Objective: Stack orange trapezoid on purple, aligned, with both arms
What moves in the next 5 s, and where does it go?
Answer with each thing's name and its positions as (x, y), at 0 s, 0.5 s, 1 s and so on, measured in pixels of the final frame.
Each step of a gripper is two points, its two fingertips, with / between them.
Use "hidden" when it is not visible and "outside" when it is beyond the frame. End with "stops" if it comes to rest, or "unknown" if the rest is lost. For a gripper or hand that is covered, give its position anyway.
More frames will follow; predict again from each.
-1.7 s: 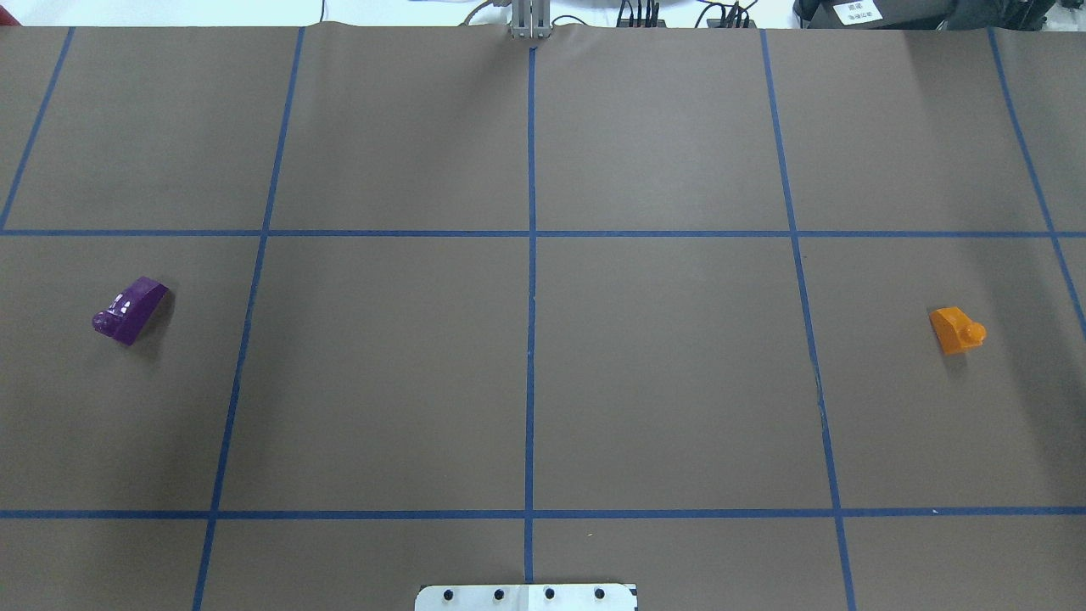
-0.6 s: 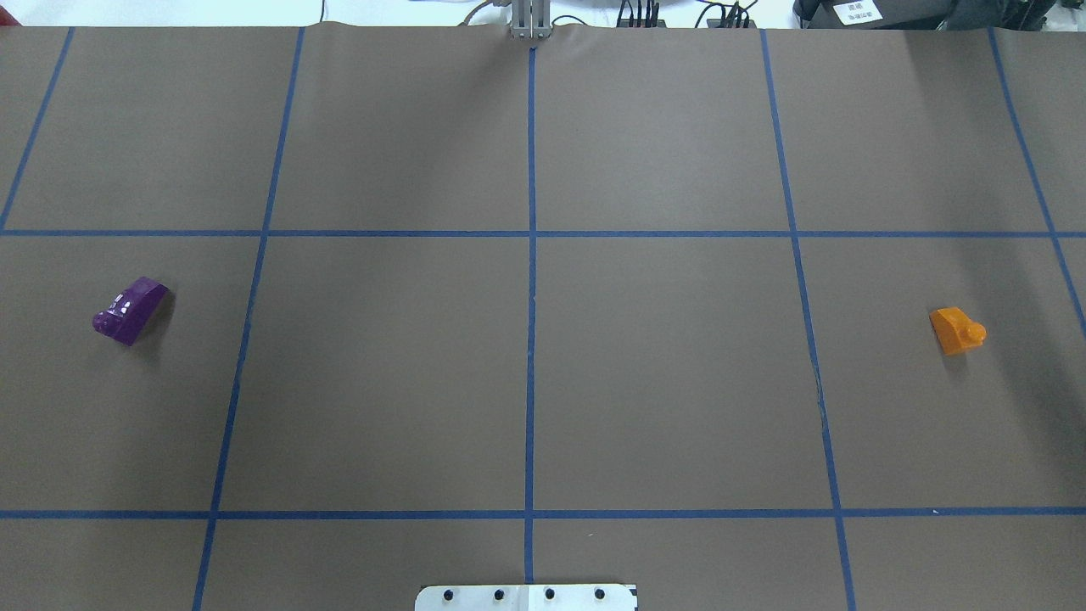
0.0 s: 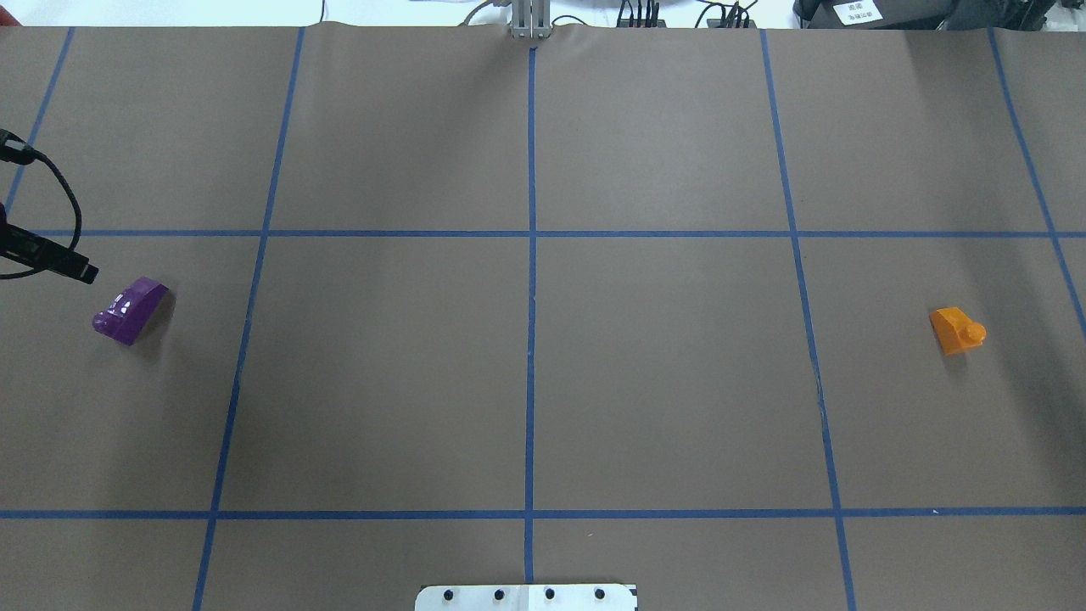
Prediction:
purple trapezoid block: (131, 311) (131, 311) (133, 311) (134, 311) (147, 295) (219, 240) (349, 220) (480, 223) (524, 252) stops
robot's left gripper: (32, 253)/(91, 274) (84, 289)/(137, 310) (94, 307)/(145, 329) (104, 319)/(137, 333) (117, 316)/(136, 324) (193, 258)/(212, 267) (331, 215)/(351, 226) (460, 235)/(481, 247) (504, 258)/(523, 269) (510, 268)/(528, 280) (501, 257)/(546, 285)

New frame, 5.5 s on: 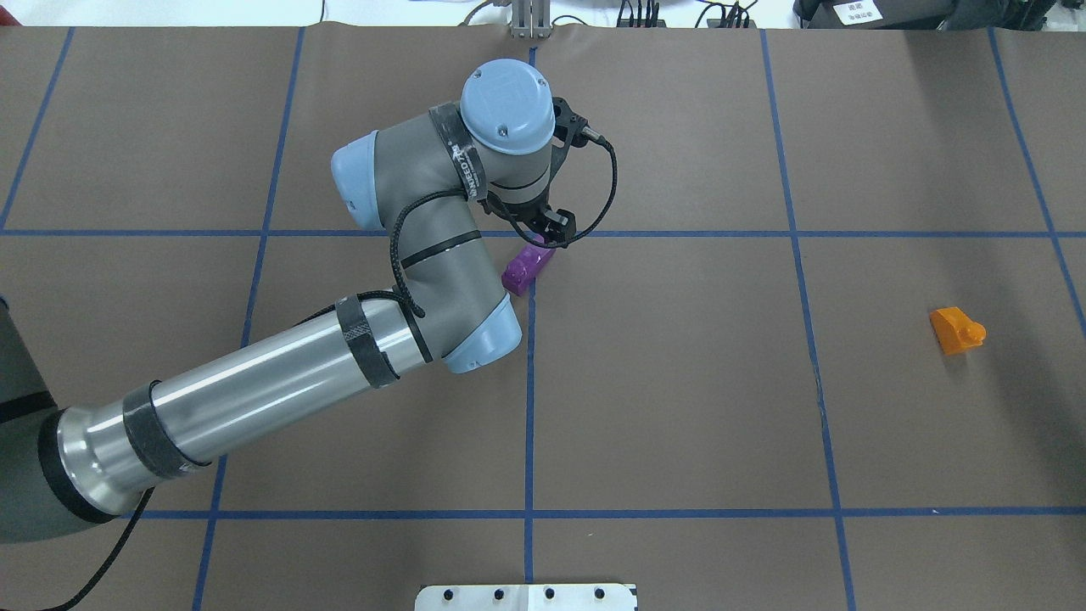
orange trapezoid block: (957, 329) (957, 329) (957, 329) (957, 329) (949, 320) (941, 309) (876, 284) (743, 242) (611, 200) (520, 224) (510, 244)
robot's left gripper: (493, 210)/(547, 241) (468, 173)/(528, 201) (428, 149)/(496, 176) (412, 151)/(481, 179) (408, 157)/(476, 185) (405, 161)/(474, 189) (375, 152)/(444, 180) (252, 126)/(317, 160) (77, 107)/(140, 146) (15, 110)/(79, 148) (12, 112)/(75, 150)
robot's right gripper: outside (1021, 236)/(1083, 239) (957, 294)/(1016, 290) (937, 329)/(994, 322) (932, 340)/(987, 333) (937, 337)/(958, 334) (892, 284)/(913, 286) (767, 196)/(791, 203) (598, 199)/(622, 211) (507, 224)/(524, 240) (500, 244)/(515, 260)

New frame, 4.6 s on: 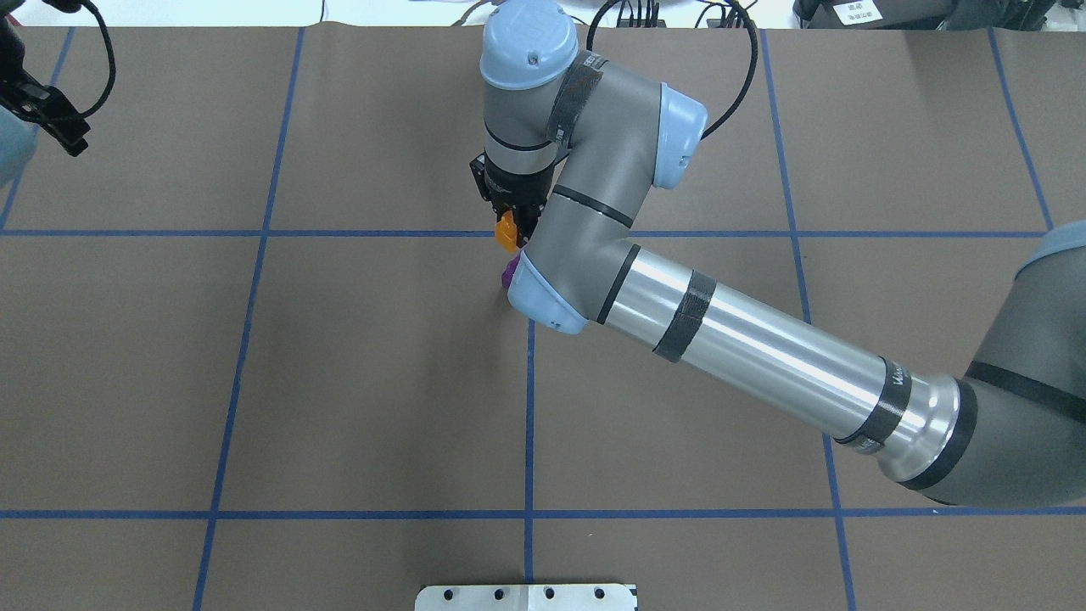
orange trapezoid block: (512, 227) (510, 247) (512, 257) (513, 263) (515, 256) (514, 256) (513, 258) (517, 260) stops
robot's right gripper: (505, 227)/(522, 242) (500, 247)/(515, 263) (504, 254)/(519, 270) (505, 262)/(520, 278) (507, 259)/(522, 275) (507, 253)/(522, 269) (505, 260)/(520, 276) stops

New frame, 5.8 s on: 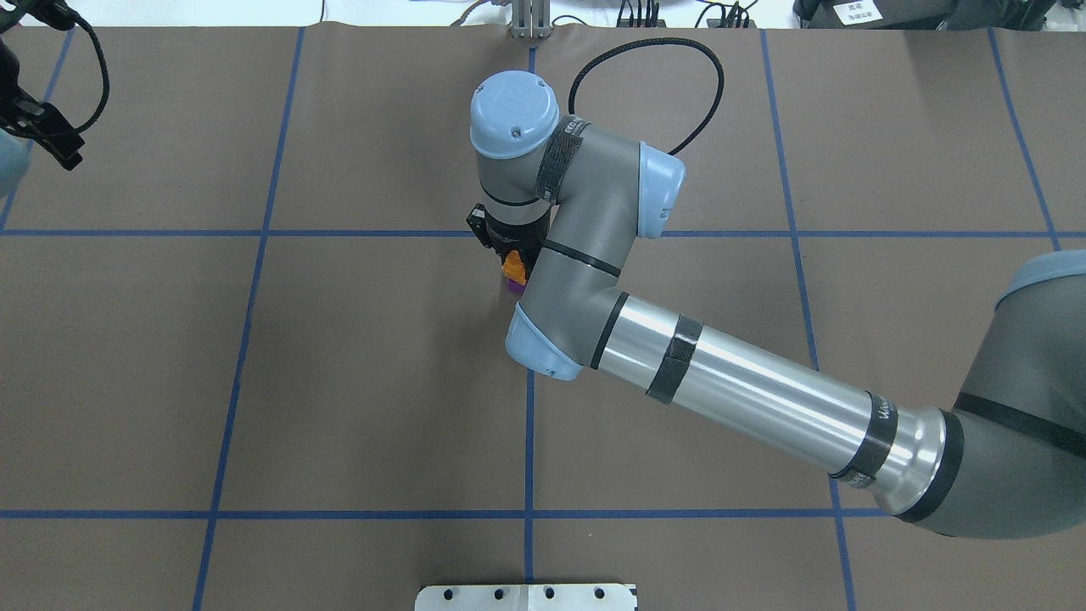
robot's left gripper: (9, 126)/(71, 163) (9, 125)/(72, 162) (8, 126)/(71, 163) (8, 126)/(71, 163) (8, 125)/(71, 163) outside/(60, 171) outside/(2, 193) outside outside outside outside
robot's right gripper: (509, 264)/(529, 274) (508, 268)/(528, 278) (508, 269)/(529, 278) (508, 266)/(529, 275) (493, 244)/(539, 264) (520, 175)/(581, 201) (722, 130)/(788, 140) (1000, 163)/(1062, 155) outside outside outside

